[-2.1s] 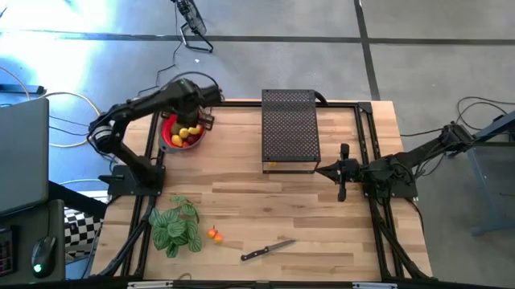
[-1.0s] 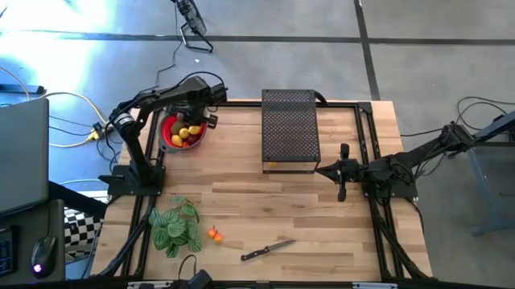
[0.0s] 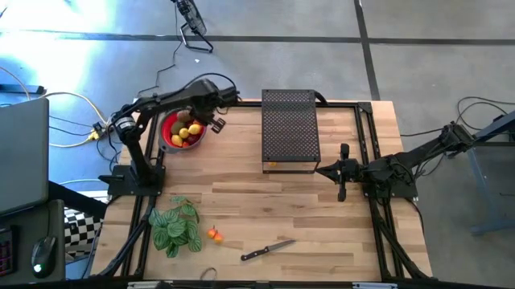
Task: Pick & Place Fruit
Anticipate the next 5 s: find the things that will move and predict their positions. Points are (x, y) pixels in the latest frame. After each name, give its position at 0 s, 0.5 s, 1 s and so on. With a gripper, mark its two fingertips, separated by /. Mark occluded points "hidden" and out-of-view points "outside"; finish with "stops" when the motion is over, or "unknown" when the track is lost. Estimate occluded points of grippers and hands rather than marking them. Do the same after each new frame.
robot's left gripper: (197, 118)/(199, 120) (219, 124)/(219, 124) (229, 156)/(229, 156) (229, 195)/(229, 195) (231, 196)/(231, 196) (236, 199)/(236, 199) (236, 200)/(236, 200) (231, 210)/(231, 210) (229, 217)/(229, 217) stops

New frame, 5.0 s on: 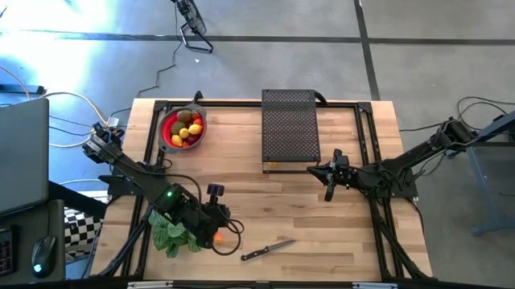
robot's left gripper: (229, 217)/(229, 217) (229, 210)/(227, 222) (229, 212)/(226, 229) (223, 216)/(221, 233) (221, 226)/(218, 242) (220, 232)/(216, 247) (220, 232)/(217, 247) (221, 233)/(218, 248) stops

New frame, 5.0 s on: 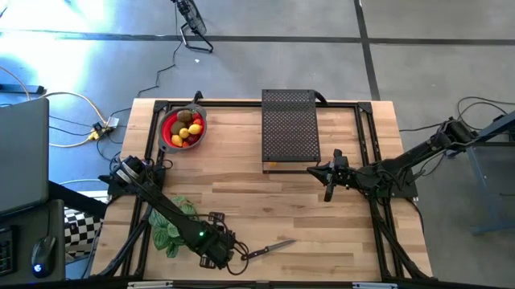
robot's left gripper: (221, 237)/(219, 244) (221, 237)/(220, 245) (222, 237)/(221, 244) (236, 225)/(236, 232) (244, 189)/(244, 197) (214, 147)/(216, 154) (180, 128)/(186, 132) (171, 129)/(178, 131) (178, 129)/(184, 132) (177, 128)/(186, 132) (180, 129)/(190, 135)
robot's right gripper: (307, 169)/(307, 169) (307, 169)/(307, 169) (306, 171)/(306, 170) (305, 177)/(305, 177) (305, 182)/(305, 182) stops

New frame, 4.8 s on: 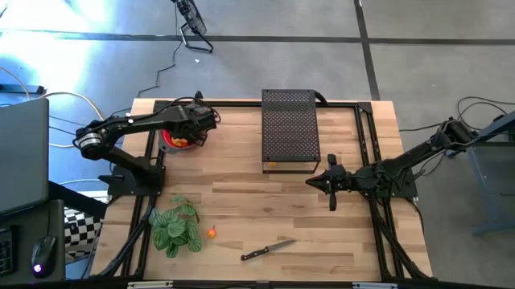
robot's left gripper: (177, 128)/(187, 132) (197, 133)/(202, 137) (220, 150)/(220, 150) (239, 152)/(239, 152) (243, 156)/(243, 156) (243, 152)/(243, 152) (240, 170)/(241, 170) (225, 211)/(225, 211) (218, 217)/(218, 221) (214, 210)/(215, 223) (217, 212)/(217, 226)

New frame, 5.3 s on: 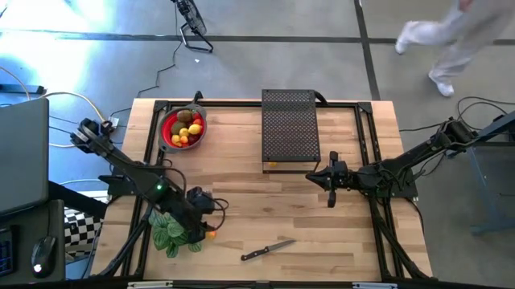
robot's left gripper: (212, 214)/(213, 229) (209, 220)/(211, 234) (211, 221)/(213, 235) (211, 222)/(212, 237) (212, 224)/(214, 239) stops

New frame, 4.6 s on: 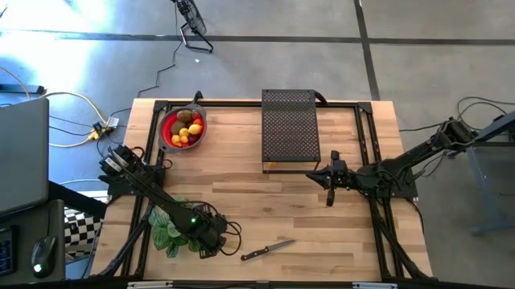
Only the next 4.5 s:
robot's left gripper: (211, 227)/(213, 241) (213, 227)/(214, 241) (213, 227)/(215, 241) (213, 227)/(215, 241) (213, 227)/(215, 241) (213, 227)/(215, 241) (214, 230)/(214, 238) (214, 230)/(215, 238) (214, 231)/(215, 238) (223, 212)/(226, 219)

